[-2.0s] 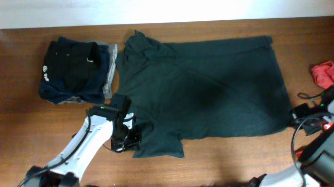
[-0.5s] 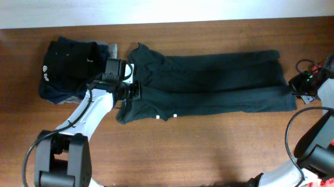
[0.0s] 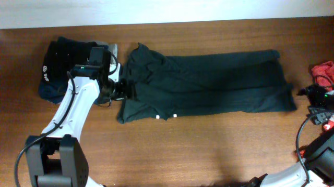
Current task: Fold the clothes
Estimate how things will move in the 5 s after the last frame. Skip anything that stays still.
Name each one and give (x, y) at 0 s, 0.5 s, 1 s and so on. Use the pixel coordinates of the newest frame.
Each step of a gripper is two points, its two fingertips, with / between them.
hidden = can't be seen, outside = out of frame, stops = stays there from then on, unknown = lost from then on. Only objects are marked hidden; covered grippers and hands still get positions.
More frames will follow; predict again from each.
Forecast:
dark green T-shirt: (200, 85) (200, 85) (200, 85) (200, 93) (200, 105) (200, 107) stops
robot's left gripper: (114, 98)/(136, 94) (121, 122)/(135, 121) (120, 121)/(131, 120) (123, 126)/(124, 125) (107, 142)/(118, 139) (95, 119)/(118, 114) (143, 78)/(153, 78) (150, 83)/(151, 83) (159, 79)/(159, 79) (165, 101)/(165, 101) (162, 103)/(162, 103)
robot's right gripper: (298, 94)/(307, 114) (287, 95)/(293, 106) (287, 105)/(292, 113) (293, 118)/(293, 118) (300, 126)/(306, 138) (300, 90)/(308, 104) (277, 84)/(287, 94) (278, 85)/(288, 95) (278, 85)/(288, 95) (278, 85)/(288, 95) (281, 75)/(293, 85)

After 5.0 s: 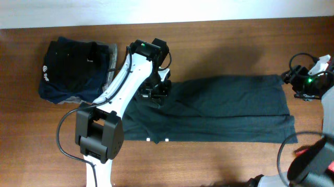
robot's left gripper: (162, 103)/(162, 103) (163, 102)/(163, 102) (162, 102)/(162, 102) (162, 102)/(162, 102) (162, 101)/(162, 101) (162, 101)/(162, 101) (162, 101)/(162, 101) (162, 101)/(162, 101) (161, 101)/(161, 101) (153, 98)/(153, 98) (148, 98)/(148, 98)
robot's right gripper: (281, 75)/(293, 85) (272, 75)/(279, 85) (272, 75)/(277, 81) (273, 74)/(277, 81) (273, 82)/(277, 91) (270, 78)/(274, 86) (270, 80)/(272, 84) (278, 81)/(279, 83) (280, 72)/(280, 72) (273, 76)/(273, 76) (282, 79)/(282, 79)

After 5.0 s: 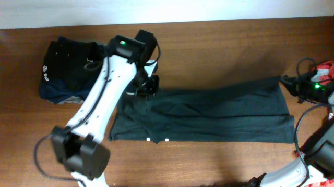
robot's left gripper: (148, 98)/(148, 98) (142, 110)/(142, 110) (138, 107)/(138, 107) (133, 103)/(139, 104) (117, 99)/(144, 101) (134, 120)/(148, 121) (139, 116)/(145, 116) (128, 119)/(128, 119) (126, 119)/(127, 119) (125, 119)/(128, 119) (123, 118)/(131, 119)
robot's right gripper: (282, 79)/(282, 79) (288, 88)/(288, 88) (283, 91)/(283, 91) (284, 98)/(290, 108) (285, 98)/(295, 113) (284, 95)/(294, 108) (284, 95)/(293, 108) (286, 102)/(299, 119) (288, 98)/(303, 116) (280, 108)/(295, 128) (283, 98)/(297, 118)

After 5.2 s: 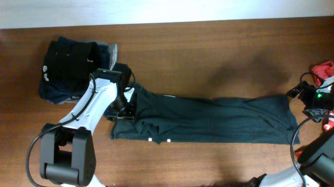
dark green T-shirt: (202, 118) (203, 118) (202, 118) (199, 117) (185, 116) (174, 116) (172, 116) (170, 116) (170, 116) (172, 116) (180, 115)
robot's left gripper: (120, 120)/(133, 121) (109, 90)/(130, 90) (103, 89)/(124, 88) (100, 91)/(121, 90) (79, 87)/(104, 84) (79, 87)/(104, 84) (79, 87)/(104, 84) (75, 88)/(102, 86) (73, 101)/(107, 99) (107, 115)/(130, 111) (120, 109)/(142, 106)
robot's right gripper: (287, 93)/(304, 110) (282, 109)/(296, 119) (285, 119)/(286, 120) (289, 99)/(289, 99) (235, 98)/(235, 98) (194, 106)/(194, 106) (171, 109)/(185, 108) (188, 122)/(188, 122) (181, 117)/(181, 117) (219, 114)/(219, 114) (230, 113)/(230, 113)

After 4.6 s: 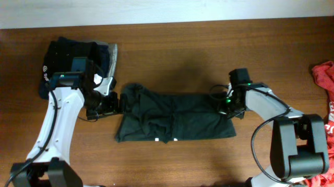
dark green T-shirt: (173, 116) (182, 115) (183, 114) (178, 114) (173, 115) (169, 115) (169, 114) (169, 113) (169, 113) (169, 113) (171, 115)
robot's left gripper: (108, 115)/(131, 110) (126, 111)/(147, 109) (146, 108)/(159, 108) (156, 118)/(157, 118) (125, 93)/(126, 93) (167, 102)/(170, 103) (157, 100)/(179, 111) (133, 64)/(137, 65) (122, 61)/(131, 63) (115, 60)/(132, 63) (113, 60)/(132, 63)
robot's right gripper: (221, 113)/(221, 113) (230, 113)/(230, 113) (230, 113)/(230, 113) (230, 116)/(230, 116) (236, 102)/(242, 104) (236, 103)/(241, 104) (236, 104)/(241, 106) (169, 100)/(169, 100) (179, 101)/(179, 101) (183, 106)/(183, 106) (189, 141)/(189, 141)

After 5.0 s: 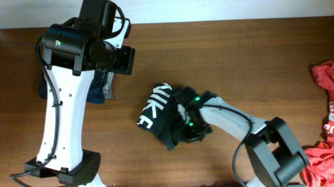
dark green T-shirt: (171, 115) (169, 114) (170, 114) (169, 114) (171, 114) (173, 115) (175, 115) (178, 116) (180, 116) (182, 117) (159, 93)
robot's left gripper: (113, 60)/(132, 63) (109, 59)/(130, 62) (106, 58)/(132, 62) (108, 69)/(131, 71) (123, 100)/(140, 100) (153, 123)/(153, 123) (149, 117)/(149, 117) (128, 107)/(143, 100) (141, 126)/(156, 118) (168, 127)/(178, 123) (156, 113)/(156, 112)
robot's right gripper: (189, 141)/(189, 141) (178, 104)/(178, 104) (207, 104)/(207, 104) (178, 116)/(178, 116) (183, 122)/(183, 122) (180, 98)/(181, 98) (187, 111)/(187, 111) (186, 115)/(193, 115) (188, 115)/(188, 115) (188, 115)/(188, 115) (195, 108)/(195, 108)

